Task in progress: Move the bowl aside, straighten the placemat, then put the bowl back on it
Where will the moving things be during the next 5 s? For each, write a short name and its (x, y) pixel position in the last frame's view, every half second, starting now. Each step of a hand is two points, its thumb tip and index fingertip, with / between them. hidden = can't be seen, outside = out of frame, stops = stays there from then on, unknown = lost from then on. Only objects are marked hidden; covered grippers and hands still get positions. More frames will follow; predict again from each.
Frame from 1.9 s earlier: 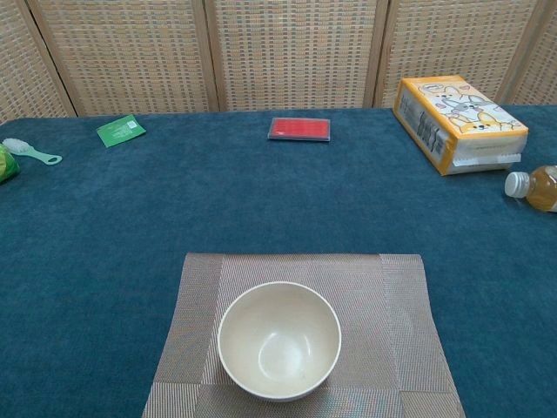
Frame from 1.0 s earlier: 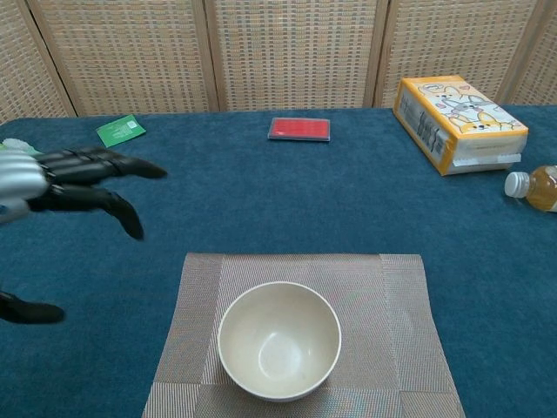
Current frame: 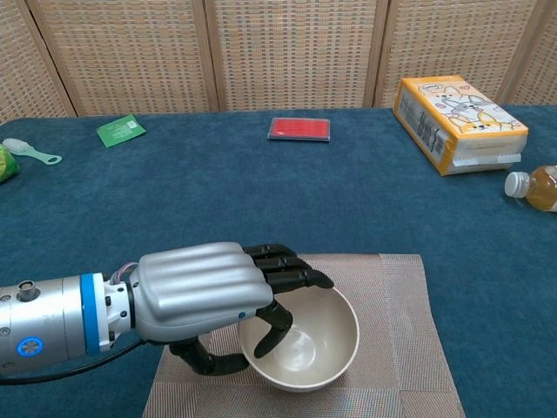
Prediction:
cream bowl: (298, 336) (294, 253) (159, 163) (102, 172) (96, 181) stops
taupe woven placemat: (303, 341) (303, 341) (303, 341) (303, 341) (303, 341) (303, 341) (303, 341) (303, 341) (309, 339) (312, 338) (317, 335)
left robot hand: (247, 361)/(257, 355) (249, 282)/(252, 276) (135, 189)/(137, 177) (84, 203)/(104, 172) (91, 202)/(138, 140) (95, 383)/(141, 339) (111, 416)/(151, 391) (137, 416)/(173, 401) (153, 416)/(192, 395) (160, 416)/(197, 392) (177, 408)/(199, 397)

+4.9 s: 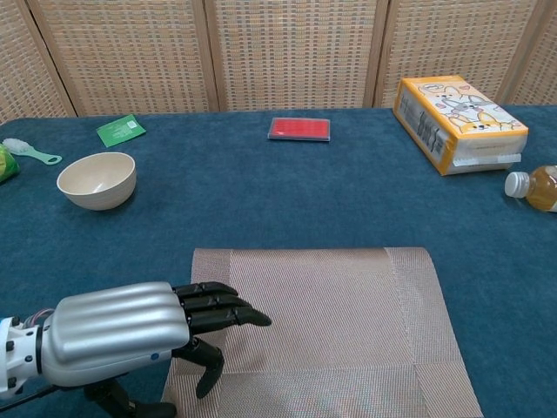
taupe woven placemat: (316, 336) (321, 333) (321, 330) (319, 282) (296, 266) (293, 275) (294, 281) (294, 281) (294, 280) (289, 275) (280, 261)
left robot hand: (176, 410)/(200, 397) (180, 401)/(197, 398) (214, 318)/(221, 317) (229, 174)/(233, 170) (201, 127)/(203, 122) (150, 113)/(155, 57) (13, 125)/(20, 19) outside outside outside outside
right robot hand: outside outside outside outside outside outside (555, 257)/(512, 175) (508, 351)/(403, 270) (460, 387)/(338, 310) (430, 378)/(317, 306) (404, 352)/(322, 305)

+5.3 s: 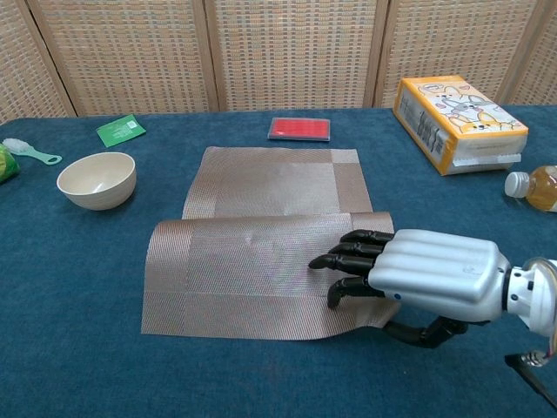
taupe woven placemat: (273, 250) (280, 259) (317, 281) (368, 256) (393, 223) (392, 218) stops
left robot hand: outside outside outside outside outside outside (71, 234)/(128, 135) (172, 259)/(231, 189) (214, 266)/(268, 209) (219, 260)/(271, 206) (210, 254)/(260, 207)
right robot hand: (383, 327)/(332, 307) (375, 306)/(373, 320) (425, 297)/(445, 313) (458, 210)/(483, 219) (498, 115)/(462, 106) (537, 87)/(433, 60) outside outside outside outside outside

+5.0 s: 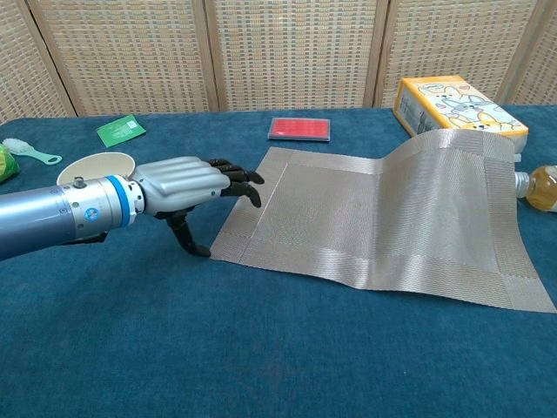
taupe woven placemat: (392, 218) (392, 218) (394, 217) (396, 217) (393, 221) (377, 233) (332, 261) (266, 286) (233, 306) (228, 309) (223, 313)
left robot hand: (210, 254)/(259, 206) (212, 255)/(263, 212) (222, 253)/(268, 217) (236, 247)/(273, 219) (248, 239)/(262, 229) (232, 240)/(241, 231) (176, 264)/(188, 255) (93, 299)/(111, 288) (45, 327)/(66, 317) (35, 285)/(75, 241) (24, 211)/(96, 111)

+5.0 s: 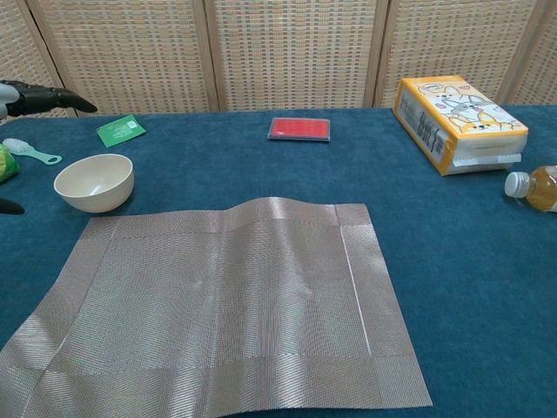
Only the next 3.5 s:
cream bowl: (94, 183) (94, 182) (97, 174) (146, 162) (217, 263) (245, 303) (233, 313) (233, 313)
left robot hand: (24, 211)/(96, 111) (59, 207)/(93, 153) (93, 203)/(89, 184) (135, 195)/(130, 174) (184, 298)/(183, 282) (207, 338)/(207, 324) (172, 313)/(276, 226) (0, 152)/(40, 47)

